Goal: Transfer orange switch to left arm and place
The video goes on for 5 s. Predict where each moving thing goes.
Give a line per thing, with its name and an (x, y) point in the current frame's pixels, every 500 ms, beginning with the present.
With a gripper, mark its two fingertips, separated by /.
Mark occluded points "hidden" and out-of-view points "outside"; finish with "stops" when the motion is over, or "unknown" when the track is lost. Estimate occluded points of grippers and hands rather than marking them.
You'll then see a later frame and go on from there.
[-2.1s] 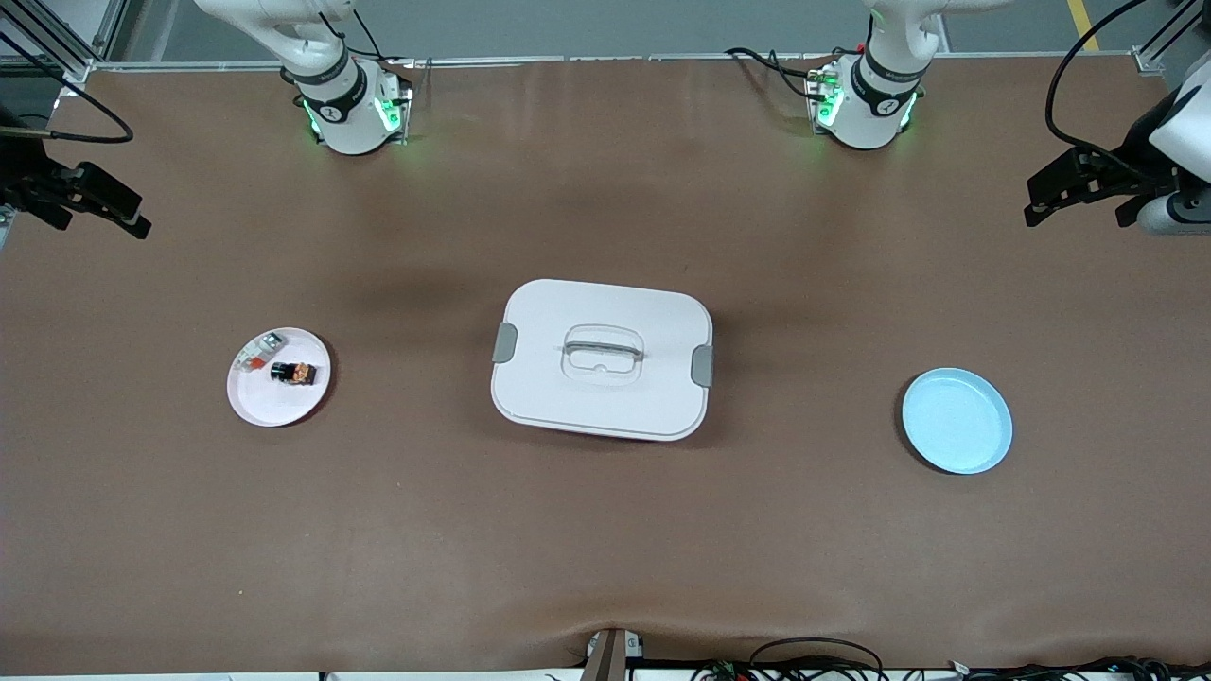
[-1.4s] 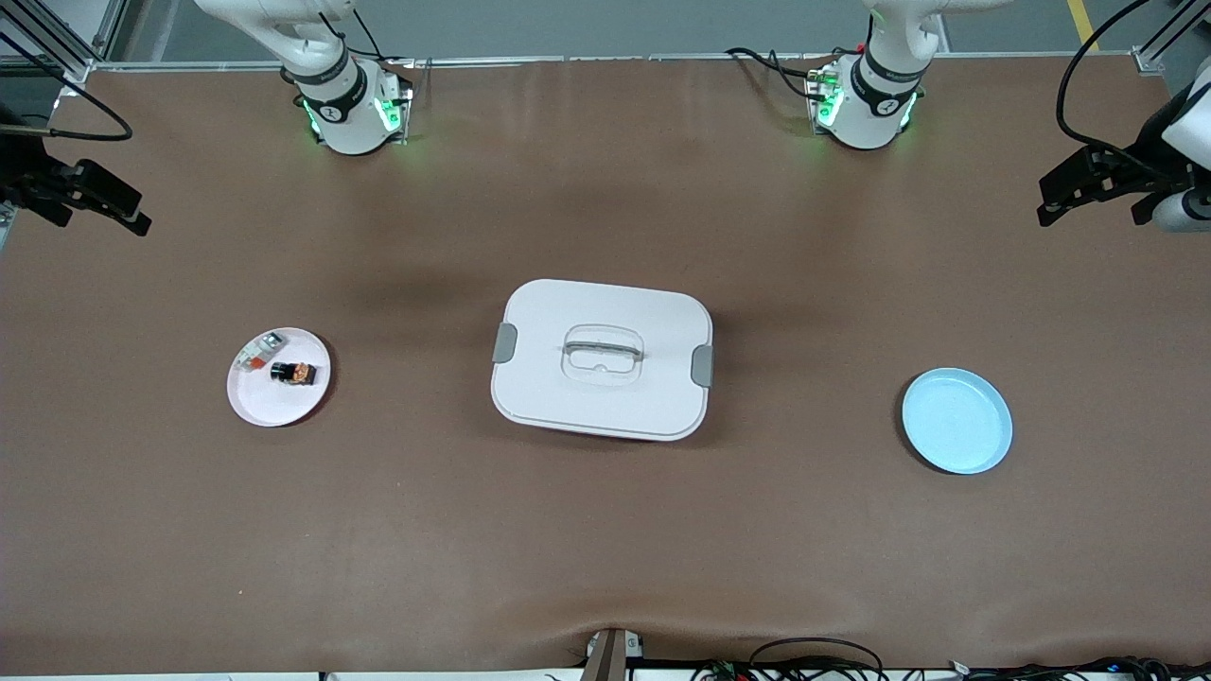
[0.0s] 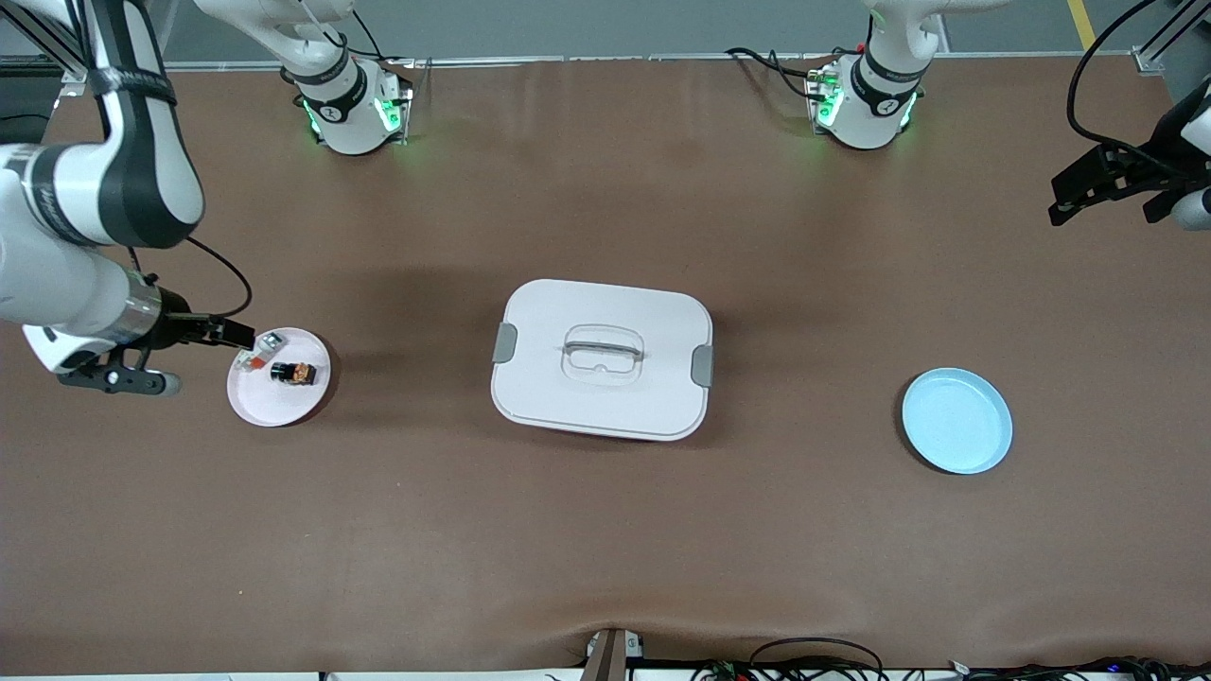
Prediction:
black and orange switch: (293, 373) (293, 373) (293, 373) (293, 373) (293, 373) (293, 373) (293, 373) (293, 373) (283, 353) (300, 325) (391, 300)
robot's left gripper: (1055, 219)/(1142, 216) (1051, 218)/(1138, 216) (1048, 218)/(1135, 216) (1045, 221)/(1131, 220) (1042, 225)/(1127, 224) (1040, 228)/(1124, 226) (1040, 228)/(1125, 227) (1039, 229)/(1124, 227) (1021, 226)/(1103, 228) (957, 235)/(1036, 245) (889, 227)/(956, 248)
robot's right gripper: (191, 339)/(250, 345) (224, 362)/(277, 368) (241, 372)/(291, 379) (258, 370)/(307, 375) (265, 370)/(312, 374) (264, 371)/(310, 376) (271, 372)/(306, 375) (270, 371)/(306, 373) (253, 355)/(292, 355) (260, 321)/(304, 326) (341, 281)/(386, 294)

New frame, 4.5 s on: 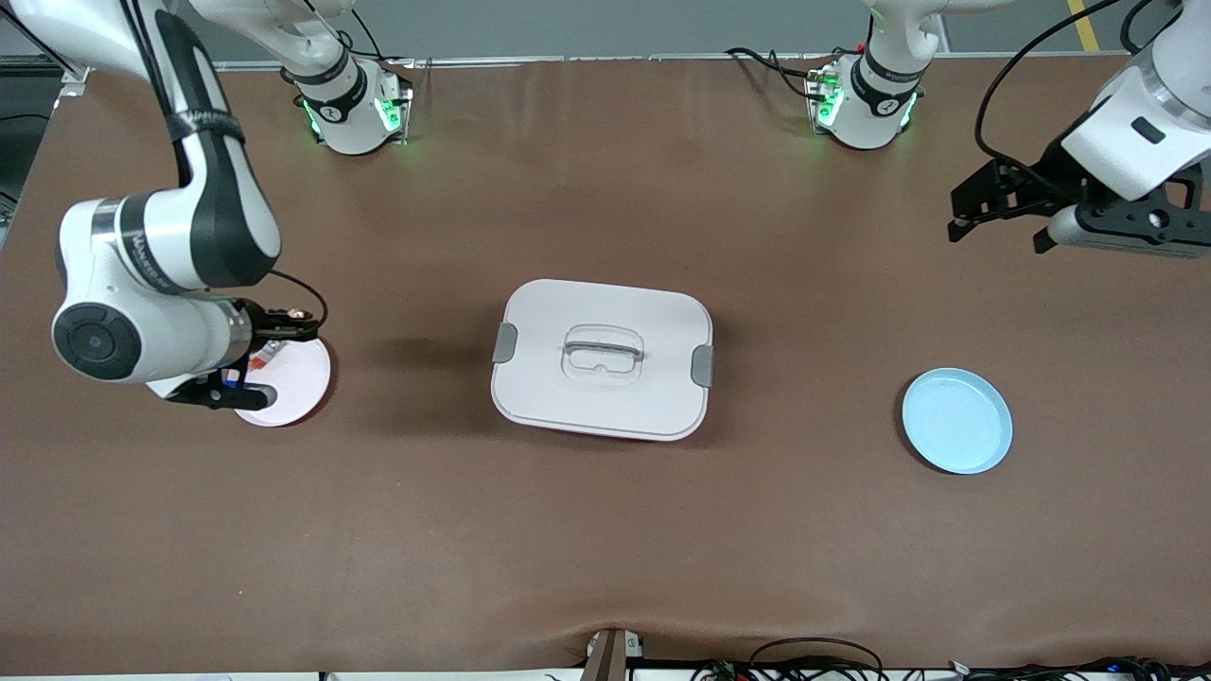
black and orange switch: (301, 323) (397, 299) (494, 274) (569, 258) (616, 257) (649, 254) (663, 252) (669, 250) (672, 248) (674, 250) (697, 255)
robot's left gripper: (952, 235)/(1030, 246) (884, 228)/(951, 248) (817, 235)/(874, 258) (775, 220)/(818, 240) (708, 219)/(741, 234) (669, 228)/(701, 242) (664, 232)/(693, 250) (658, 237)/(683, 253) (656, 245)/(669, 254) (656, 246)/(669, 255) (678, 263)/(692, 273)
robot's right gripper: (263, 319)/(308, 324) (348, 278)/(393, 292) (459, 249)/(499, 272) (556, 238)/(589, 267) (611, 236)/(638, 270) (639, 233)/(662, 270) (653, 225)/(674, 264) (659, 222)/(680, 261) (663, 220)/(684, 259) (663, 220)/(684, 260) (661, 208)/(691, 260)

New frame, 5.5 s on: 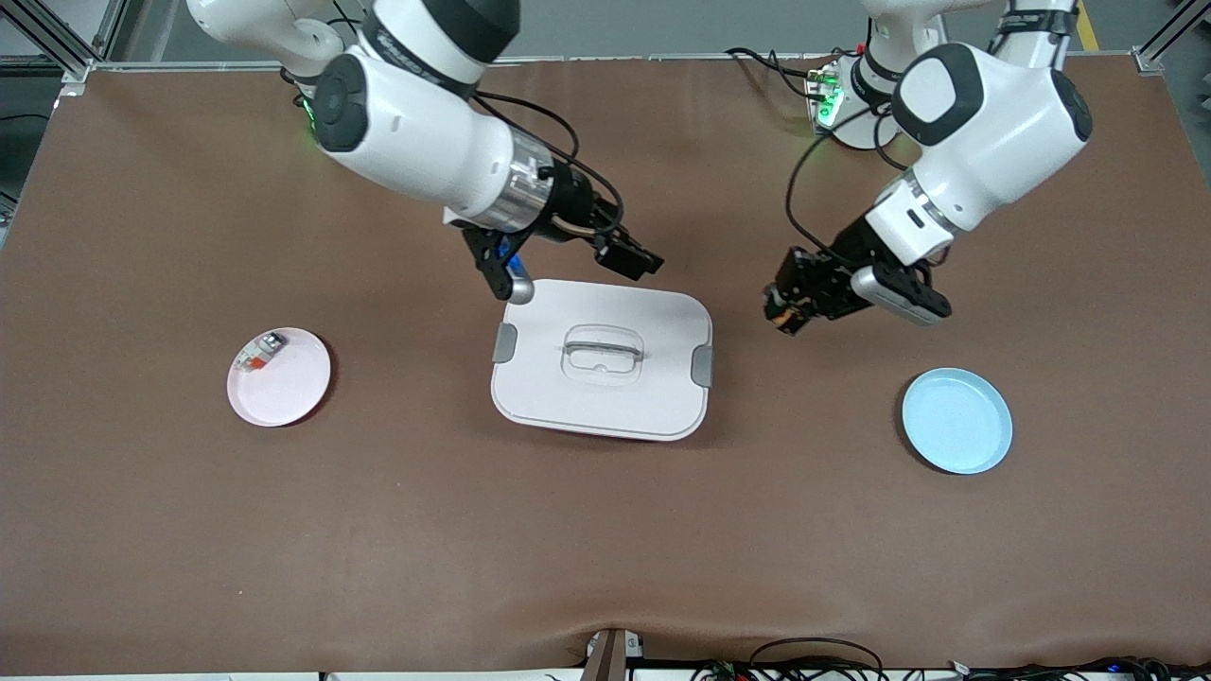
black and orange switch: (780, 308) (881, 350) (913, 367) (953, 378) (966, 386) (964, 397) (961, 410) stops
robot's left gripper: (766, 315)/(783, 323) (869, 349)/(890, 357) (904, 365)/(925, 376) (946, 371)/(964, 386) (958, 378)/(973, 395) (962, 386)/(972, 405) (963, 404)/(969, 422) (955, 410)/(959, 428) (955, 410)/(962, 436) (974, 413)/(998, 462) (997, 400)/(1047, 444)
robot's right gripper: (623, 218)/(660, 264) (493, 247)/(549, 274) (368, 296)/(431, 309) (251, 310)/(317, 313) (186, 312)/(251, 312) (179, 312)/(246, 312) (173, 293)/(241, 291) (124, 263)/(195, 264) (86, 251)/(162, 254) stops

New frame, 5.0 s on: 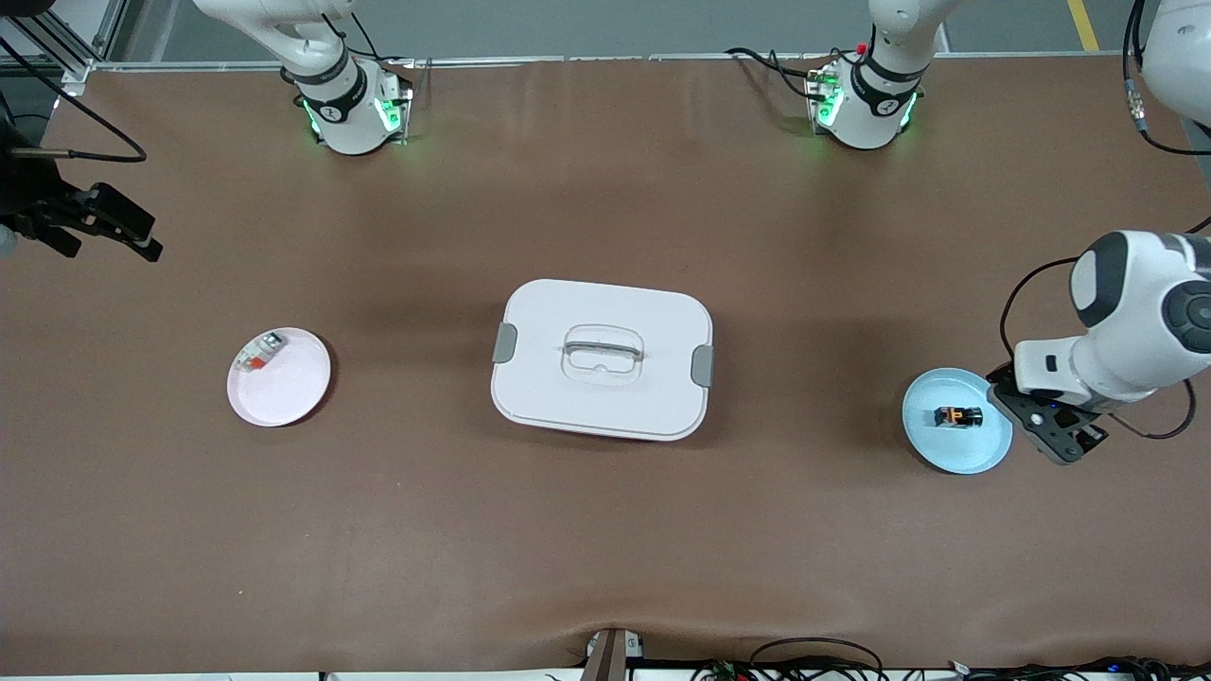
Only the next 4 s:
robot's left gripper: (995, 401)/(1043, 446) (1002, 406)/(1070, 425) (1004, 393)/(1074, 385) (1029, 364)/(1107, 353) (1072, 288)/(1158, 281) (1075, 236)/(1159, 229) (1065, 227)/(1148, 221) (1033, 221)/(1117, 218) (1028, 221)/(1111, 218)

